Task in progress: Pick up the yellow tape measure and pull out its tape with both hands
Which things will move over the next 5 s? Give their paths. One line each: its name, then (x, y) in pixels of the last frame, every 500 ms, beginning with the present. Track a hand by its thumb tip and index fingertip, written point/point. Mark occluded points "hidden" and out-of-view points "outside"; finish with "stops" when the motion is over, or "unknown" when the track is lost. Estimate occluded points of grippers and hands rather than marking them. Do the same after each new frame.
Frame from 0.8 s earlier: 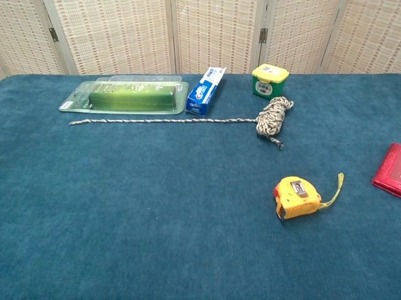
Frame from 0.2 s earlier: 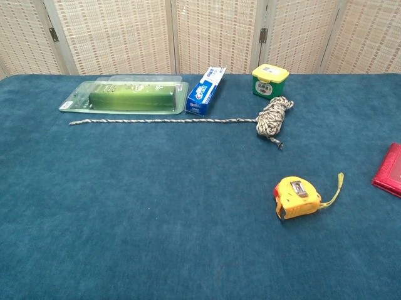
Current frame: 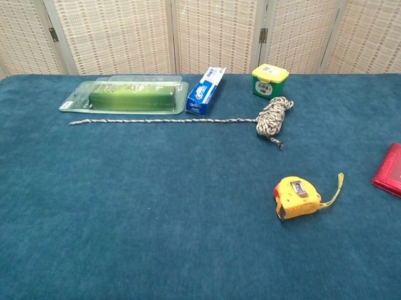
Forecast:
yellow tape measure: (298, 197) (298, 197) (298, 197) (298, 198) (298, 196) (285, 161) (239, 123) (189, 104) (167, 111) (159, 112) (156, 114)
left robot hand: outside outside outside outside outside outside (79, 81)/(83, 21) (108, 87)/(110, 36) (128, 96)/(124, 52) (140, 106)/(133, 64) (138, 109)/(130, 68)
right robot hand: outside (333, 199)/(284, 136) (311, 212)/(262, 160) (311, 214)/(270, 174) (311, 214)/(276, 182) (296, 180)/(266, 146) (248, 142)/(226, 107) (195, 123)/(180, 88) (173, 129)/(162, 95) (163, 129)/(155, 96) (161, 131)/(153, 99)

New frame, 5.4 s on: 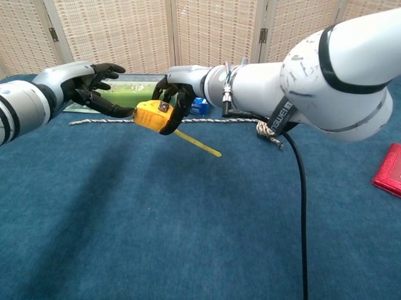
yellow tape measure: (155, 116) (155, 119) (150, 119) (147, 118) (150, 117) (152, 117) (153, 115) (155, 114) (156, 116) (165, 113) (203, 105)
left robot hand: (133, 111)/(125, 71) (129, 115)/(120, 76) (132, 116)/(123, 78) (135, 117)/(127, 79) (132, 115)/(122, 77) (124, 112)/(115, 77) (115, 108)/(112, 89) (105, 106)/(110, 103) (104, 102)/(110, 102) (93, 98)/(98, 100) (66, 90)/(74, 92)
right robot hand: (160, 133)/(152, 101) (160, 135)/(151, 104) (155, 135)/(146, 104) (152, 135)/(143, 103) (156, 133)/(147, 102) (158, 133)/(149, 102) (160, 132)/(151, 101) (163, 131)/(152, 100) (164, 133)/(154, 102) (175, 129)/(164, 99) (214, 121)/(198, 90)

